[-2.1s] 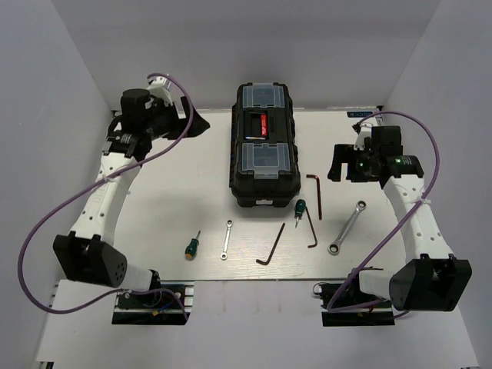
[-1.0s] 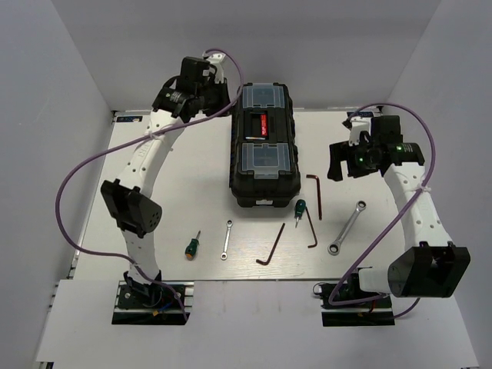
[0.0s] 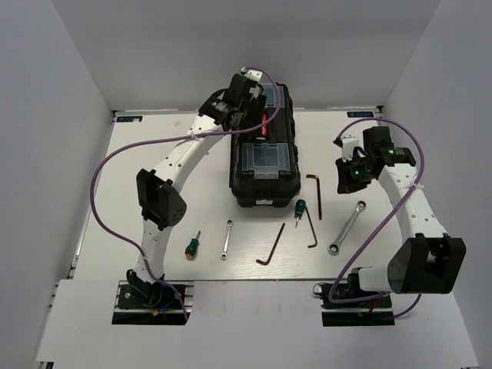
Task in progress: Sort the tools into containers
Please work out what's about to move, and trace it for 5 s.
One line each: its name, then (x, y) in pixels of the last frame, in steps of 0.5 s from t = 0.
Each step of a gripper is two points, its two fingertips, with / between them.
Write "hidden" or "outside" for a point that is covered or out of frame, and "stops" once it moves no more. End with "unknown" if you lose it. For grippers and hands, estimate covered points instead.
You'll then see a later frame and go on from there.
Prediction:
robot's left gripper: (238, 119)/(257, 123) (236, 122)/(255, 127) (235, 122)/(251, 127) (238, 120)/(251, 125) (241, 122)/(248, 124) (244, 125)/(251, 127) (249, 127)/(256, 128) (250, 127)/(257, 128) (250, 127)/(257, 128) (250, 126)/(257, 127) (262, 115)/(267, 116)
robot's right gripper: (339, 191)/(339, 191) (336, 190)/(337, 190) (336, 188)/(336, 188) (335, 188)/(336, 188) (335, 188)/(335, 188) (329, 181)/(331, 181) (325, 176)/(327, 176) (306, 162)/(306, 162) (297, 168)/(297, 168) stops

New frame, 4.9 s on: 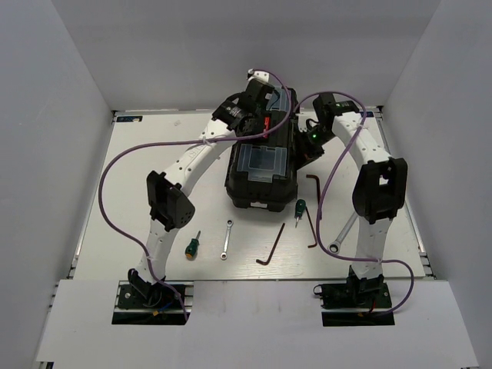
black plastic toolbox: (263, 149) (259, 148) (256, 147) (256, 147) (256, 147) (256, 147) (255, 143) (253, 138) (251, 137) stops
robot's left gripper: (253, 121)/(259, 121) (293, 118)/(293, 118) (263, 104)/(280, 106) (252, 107)/(272, 110) (254, 118)/(272, 123) (256, 121)/(261, 122) (250, 118)/(256, 118) (229, 114)/(234, 112) stops
robot's right gripper: (295, 168)/(295, 168) (284, 168)/(284, 168) (283, 167)/(287, 167) (283, 169)/(288, 169) (290, 168)/(295, 168) (294, 170)/(300, 170) (293, 167)/(301, 168) (295, 155)/(303, 157) (287, 158)/(294, 160) (279, 157)/(285, 159) (278, 157)/(283, 159)

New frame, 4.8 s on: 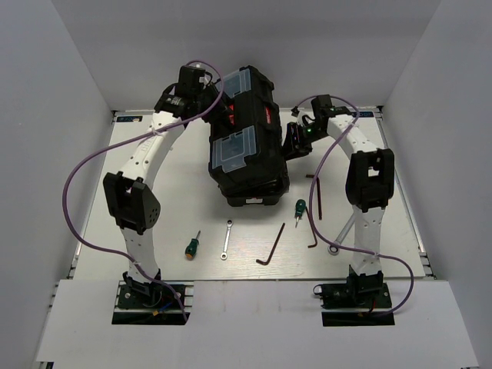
black plastic toolbox: (248, 137) (245, 136) (241, 136) (236, 138) (234, 139) (232, 141) (232, 146) (234, 151) (235, 154) stops
robot's left gripper: (227, 114)/(232, 111) (224, 113)/(228, 110) (210, 116)/(214, 112) (196, 124)/(199, 119) (184, 135)/(186, 130) (176, 143)/(179, 138) (154, 152)/(160, 134) (152, 158)/(162, 142) (150, 178)/(166, 164) (163, 181)/(182, 171) (167, 183)/(176, 180)
robot's right gripper: (278, 158)/(284, 159) (277, 156)/(282, 157) (277, 155)/(282, 155) (279, 153)/(283, 154) (285, 152)/(288, 152) (287, 151)/(289, 151) (297, 150)/(299, 151) (299, 150)/(300, 151) (300, 156)/(310, 159) (304, 166)/(315, 169) (302, 165)/(313, 168)

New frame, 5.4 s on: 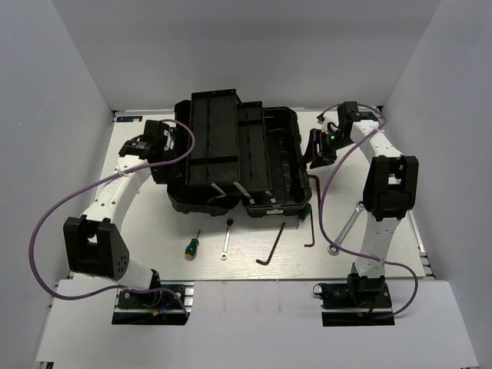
black plastic toolbox: (239, 155) (240, 149) stops
large brown hex key: (317, 194) (317, 194) (317, 194) (317, 194) (317, 194) (317, 194) (322, 193) (330, 183) (316, 162) (288, 160) (287, 172)
robot's left gripper: (172, 182)/(179, 181) (175, 170)/(182, 169) (169, 167)/(187, 163) (168, 146)/(168, 146) (173, 202)/(187, 200) (171, 205)/(188, 202) (176, 197)/(192, 194) (187, 194)/(203, 193) (210, 189)/(219, 191) (240, 196)/(253, 202) (268, 223)/(272, 225)
robot's right gripper: (301, 164)/(310, 167) (304, 158)/(306, 159) (297, 155)/(308, 158) (327, 155)/(327, 155) (326, 208)/(333, 208) (318, 200)/(327, 200) (325, 197)/(328, 197) (338, 194)/(339, 194) (319, 151)/(320, 151) (287, 161)/(291, 161) (300, 155)/(300, 155)

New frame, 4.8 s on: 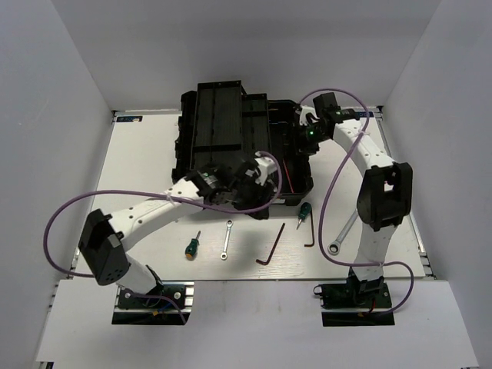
dark brown hex key: (272, 246) (272, 246) (272, 246) (272, 246) (272, 246) hidden hidden (283, 172) (284, 167) stops
thin brown hex key: (311, 228) (311, 228) (311, 228) (311, 228) (311, 228) (311, 228) (311, 228) (319, 226) (327, 225) (324, 204) (308, 168)
robot's left gripper: (255, 209)/(268, 217) (273, 229)/(283, 237) (265, 242)/(276, 251) (276, 249)/(278, 251) (270, 249)/(272, 250) (279, 215)/(281, 215) (284, 189)/(285, 190) (290, 171)/(292, 171) (292, 158)/(293, 159) (280, 159)/(293, 161) (278, 144)/(292, 146)
robot's right gripper: (286, 158)/(293, 158) (322, 202)/(322, 202) (321, 226)/(323, 225) (318, 222)/(321, 222) (316, 222)/(324, 221) (314, 228)/(320, 228) (310, 225)/(315, 225) (321, 222)/(322, 222) (329, 222)/(329, 222) (334, 202)/(334, 202) (316, 160)/(316, 160)

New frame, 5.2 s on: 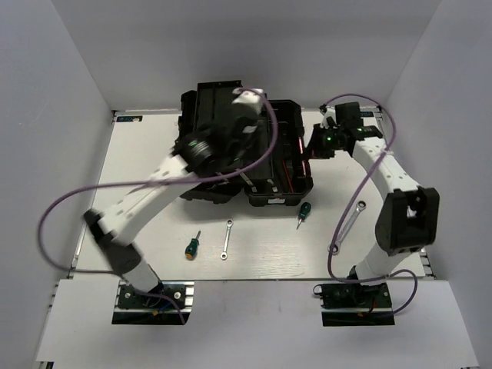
thin brown hex key: (302, 155) (291, 165) (290, 172) (290, 172) (290, 172) (290, 172) (290, 172) (289, 171) stops
stubby dark green screwdriver: (304, 214) (304, 214) (304, 214) (304, 214) (304, 214) (304, 214) (304, 214) (304, 214) (304, 214) (305, 218) (309, 222)
robot's left gripper: (259, 145)/(261, 145) (203, 213)/(221, 216) (182, 249)/(201, 250) (189, 248)/(208, 249) (182, 255)/(201, 253) (199, 245)/(210, 245) (201, 245)/(211, 245) (214, 222)/(225, 224) (242, 178)/(252, 181) (261, 152)/(272, 155) (252, 138)/(263, 140)
robot's right gripper: (303, 156)/(303, 156) (283, 157)/(290, 157) (304, 162)/(304, 162) (314, 211)/(314, 211) (313, 220)/(314, 219) (310, 226)/(318, 225) (304, 225)/(323, 226) (301, 211)/(320, 216) (301, 205)/(313, 209) (303, 208)/(310, 211) (312, 213)/(320, 215)

